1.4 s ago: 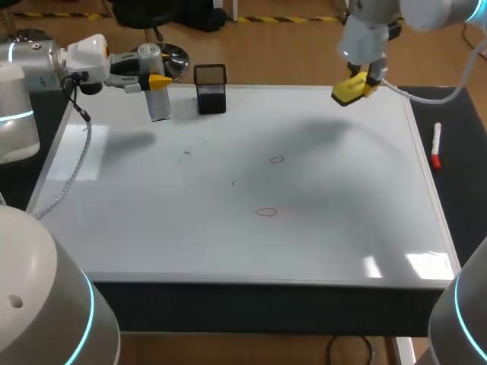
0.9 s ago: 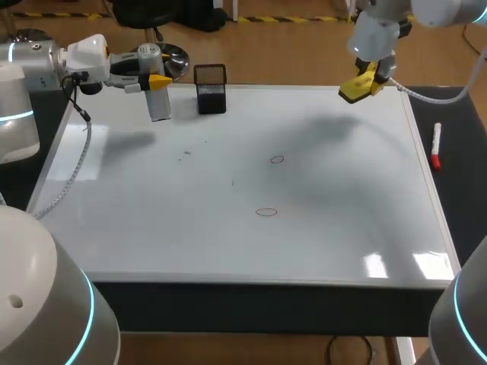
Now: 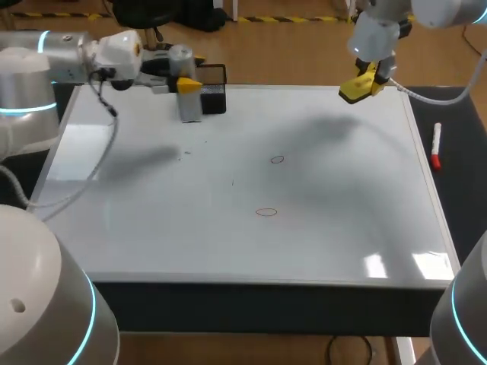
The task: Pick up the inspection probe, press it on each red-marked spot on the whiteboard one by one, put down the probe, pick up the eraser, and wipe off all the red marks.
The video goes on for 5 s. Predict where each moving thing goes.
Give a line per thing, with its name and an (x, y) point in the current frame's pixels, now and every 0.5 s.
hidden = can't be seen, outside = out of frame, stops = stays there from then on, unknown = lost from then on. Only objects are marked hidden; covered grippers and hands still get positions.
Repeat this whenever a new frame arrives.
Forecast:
gray inspection probe: (186, 84) (218, 97) (250, 111) (272, 122) (277, 127) (279, 130) (279, 130) (279, 128) (257, 118) (219, 104) (181, 90)
robot's left gripper: (199, 70) (253, 85) (279, 100) (288, 108) (292, 115) (292, 119) (292, 119) (293, 119) (286, 105) (246, 87) (194, 74)

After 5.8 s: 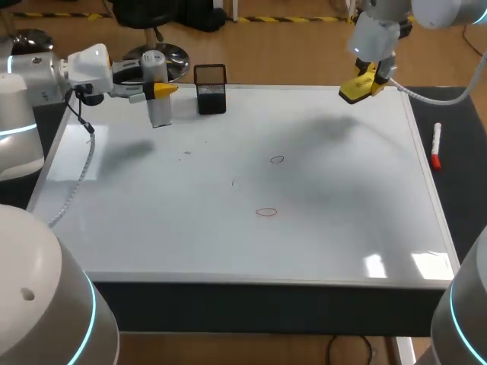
yellow whiteboard eraser: (359, 86) (353, 84) (311, 101) (279, 127) (259, 144) (254, 155) (257, 161) (272, 162) (287, 163) (300, 156) (303, 129)
robot's right gripper: (368, 85) (361, 83) (318, 95) (285, 125) (265, 142) (262, 151) (263, 158) (272, 160) (296, 161) (308, 155) (309, 125)

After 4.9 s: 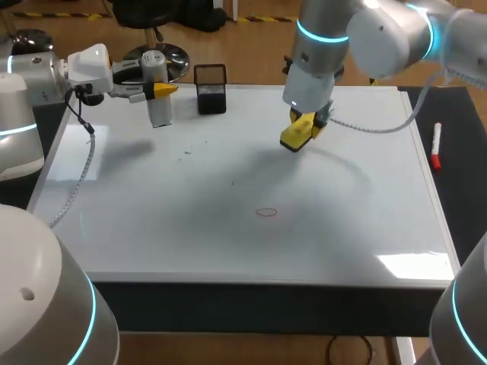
gray inspection probe: (157, 89) (157, 89) (157, 89) (157, 89) (157, 89) (172, 98) (205, 122) (245, 151) (264, 169) (267, 178) (268, 178)
yellow whiteboard eraser: (299, 133) (318, 115) (343, 107) (355, 102) stops
robot's left gripper: (168, 74) (168, 74) (168, 74) (168, 74) (168, 74) (180, 83) (230, 115) (270, 145) (280, 163) (282, 172) (284, 172)
robot's right gripper: (307, 128) (326, 111) (355, 103) (364, 98) stops

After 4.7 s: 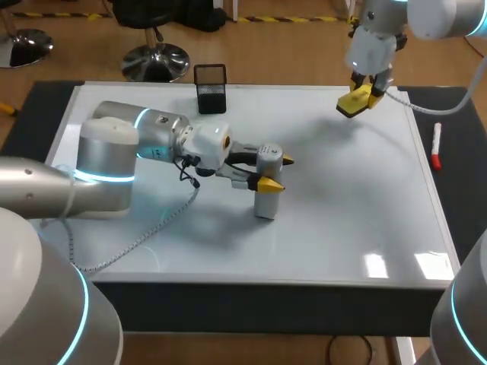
gray inspection probe: (268, 182) (268, 176) (268, 169) (242, 148) (209, 124) (176, 100) (166, 96) (162, 95) stops
yellow whiteboard eraser: (356, 100) (356, 100) (356, 100) (356, 100) (356, 100) (356, 100) (356, 100) (356, 101) (355, 101) (323, 116) (294, 149)
robot's left gripper: (283, 172) (284, 173) (284, 160) (271, 145) (225, 112) (188, 88) (175, 84) (171, 82) stops
robot's right gripper: (364, 98) (364, 98) (364, 98) (364, 98) (364, 98) (364, 98) (364, 98) (364, 98) (364, 99) (330, 112) (290, 148)

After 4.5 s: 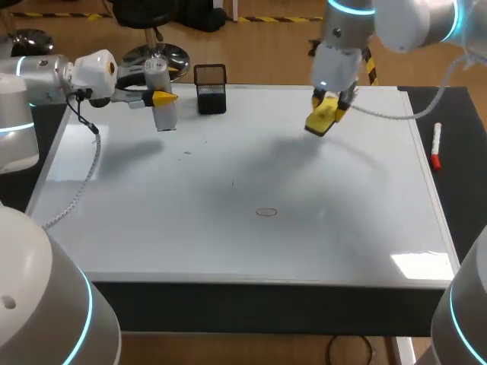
yellow whiteboard eraser: (323, 116) (294, 149) (266, 182) (237, 215) (245, 216) (253, 218) (261, 212) (271, 198) (276, 184) (265, 191) (246, 217)
robot's right gripper: (330, 112) (290, 148) (258, 189) (244, 208) (245, 213) (254, 214) (273, 210) (283, 203) (287, 170) (271, 182) (250, 211)

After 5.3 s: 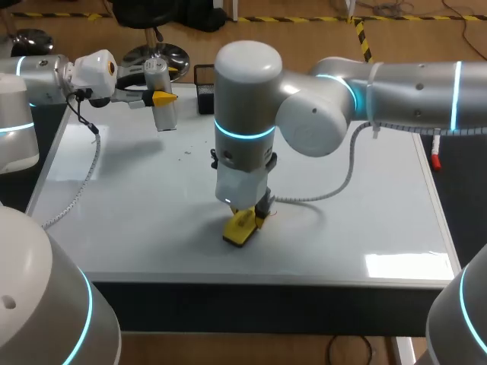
yellow whiteboard eraser: (242, 226) (253, 229) (271, 226) (277, 214) (274, 197) (286, 174) (313, 140) (330, 113) (317, 104) (292, 97) (273, 96)
robot's right gripper: (250, 218) (257, 225) (279, 220) (287, 213) (281, 184) (287, 171) (319, 134) (335, 107) (318, 100) (291, 93) (273, 92)

